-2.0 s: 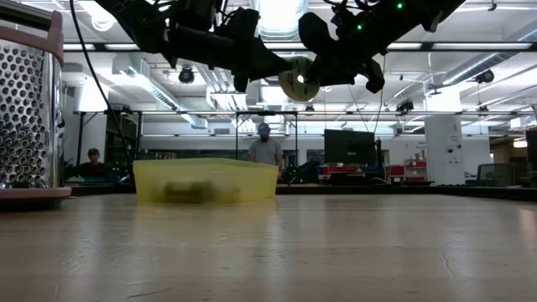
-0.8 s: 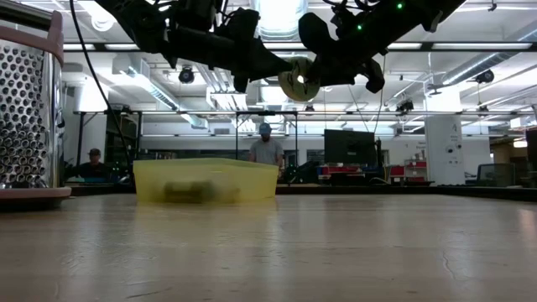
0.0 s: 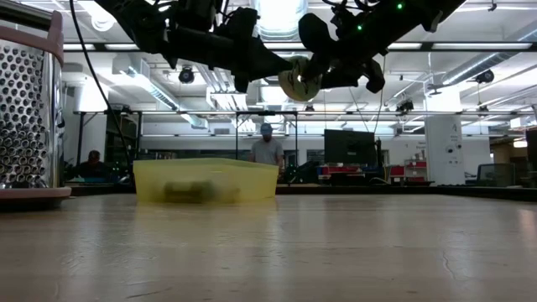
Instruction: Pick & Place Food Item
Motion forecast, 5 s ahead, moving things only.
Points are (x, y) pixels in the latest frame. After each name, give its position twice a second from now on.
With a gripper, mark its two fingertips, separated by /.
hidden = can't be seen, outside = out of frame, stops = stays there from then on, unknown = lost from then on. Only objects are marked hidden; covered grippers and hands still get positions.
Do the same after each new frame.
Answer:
cream donut with brown drizzle: (300, 79) (300, 79) (299, 80) (297, 87) (276, 85) (240, 50) hidden hidden hidden hidden hidden
robot's left gripper: (291, 68)/(292, 67) (291, 68)/(292, 67) (290, 69)/(291, 68) (288, 76)/(288, 75) (271, 73)/(272, 72) (231, 39)/(230, 37) outside outside outside outside outside
robot's right gripper: (302, 81)/(314, 87) (301, 80)/(316, 89) (299, 79)/(313, 88) (328, 77)/(342, 87) (342, 81)/(355, 90) stops

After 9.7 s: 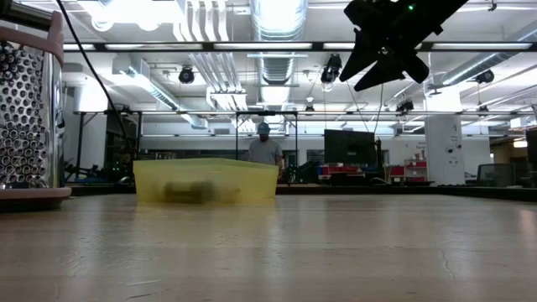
robot's left gripper: outside outside outside outside outside outside outside outside outside outside (265, 21)/(261, 5)

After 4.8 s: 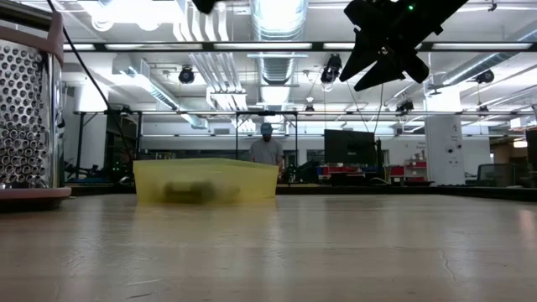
robot's left gripper: outside (264, 52)/(262, 42) (258, 63)/(257, 55) (229, 58)/(228, 51) (191, 70)/(187, 62) (168, 75)/(166, 66) (160, 83)/(159, 75) (147, 70)/(143, 63) (145, 64)/(144, 58) (142, 77)/(146, 72) (143, 81)/(147, 76)

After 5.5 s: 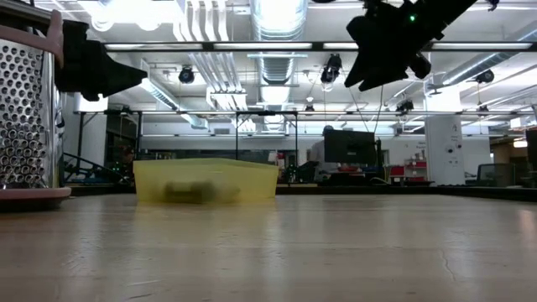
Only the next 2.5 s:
robot's right gripper: (346, 85)/(358, 89) (369, 79)/(379, 87) (402, 68)/(407, 82) (415, 56)/(416, 71) (417, 55)/(417, 69) (414, 67)/(415, 76)

